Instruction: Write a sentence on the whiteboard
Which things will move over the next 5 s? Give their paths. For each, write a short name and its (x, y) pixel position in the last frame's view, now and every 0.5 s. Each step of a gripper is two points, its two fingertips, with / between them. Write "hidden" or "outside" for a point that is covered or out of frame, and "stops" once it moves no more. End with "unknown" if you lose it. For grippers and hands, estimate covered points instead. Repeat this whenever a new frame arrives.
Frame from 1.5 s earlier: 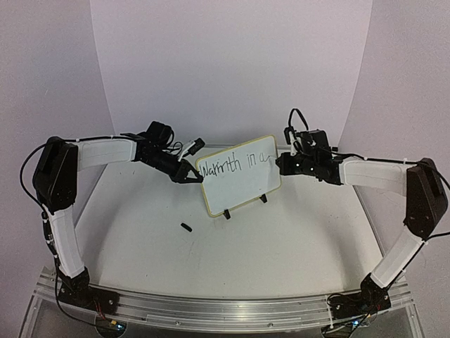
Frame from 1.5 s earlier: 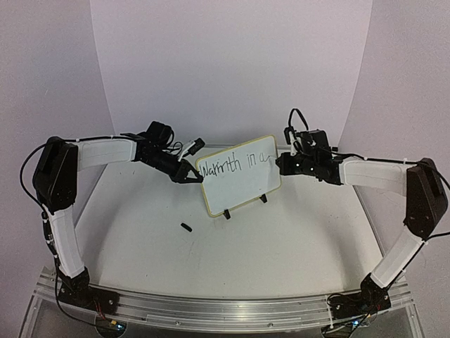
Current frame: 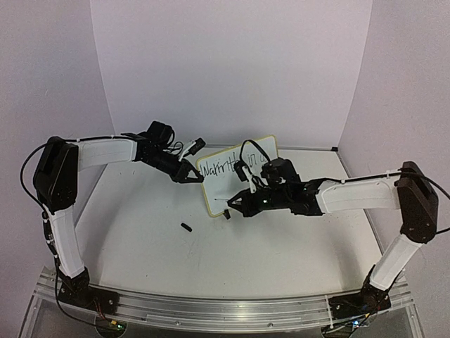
white marker: (231, 202) (224, 196) (222, 194) (227, 204) (229, 201) (229, 198) (227, 199) (226, 201) (232, 196) (235, 193) (231, 194)
right gripper: (228, 204)/(229, 201) (221, 198)/(222, 194) (219, 195)/(220, 192) (223, 205)/(224, 202) (225, 203)/(226, 200) (225, 199)/(226, 196) (223, 200)/(224, 197) (222, 202)/(224, 199) (229, 198)/(230, 194) (231, 195)/(232, 192) (228, 196)/(228, 192)

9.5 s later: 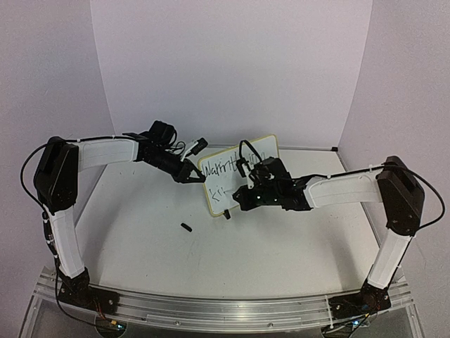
white marker: (236, 196) (236, 192) (239, 191) (242, 197) (248, 191) (246, 191) (245, 191) (244, 189) (244, 186) stops
right gripper: (233, 197)/(233, 194) (233, 194)/(233, 190) (236, 192)/(237, 189) (239, 199)/(240, 195) (245, 194)/(246, 190) (244, 193)/(244, 190) (242, 193)/(243, 190) (241, 191)/(242, 188) (242, 188)/(242, 185) stops

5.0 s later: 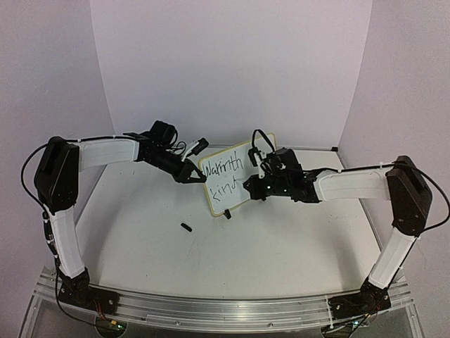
white marker: (246, 185) (246, 190) (251, 191) (262, 183) stops
right gripper: (243, 187)/(244, 183) (243, 192)/(244, 188) (248, 193)/(249, 189) (259, 184)/(260, 181) (260, 184)/(261, 180) (257, 185)/(258, 181) (255, 187)/(256, 183) (254, 187)/(255, 183) (255, 185)/(256, 181) stops

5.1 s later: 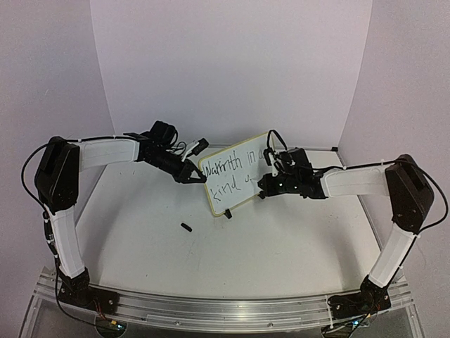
white marker: (260, 184) (261, 182) (264, 175) (264, 179) (264, 180) (264, 181) (265, 181) (265, 181) (263, 182) (264, 180) (266, 174)
right gripper: (257, 185)/(259, 182) (258, 183)/(259, 180) (261, 177)/(262, 173) (261, 180)/(262, 177) (261, 181)/(262, 178) (261, 183)/(262, 179) (262, 183)/(263, 179) (262, 183)/(263, 179) (261, 183)/(262, 179) (261, 182)/(262, 178) (264, 175)/(264, 172)

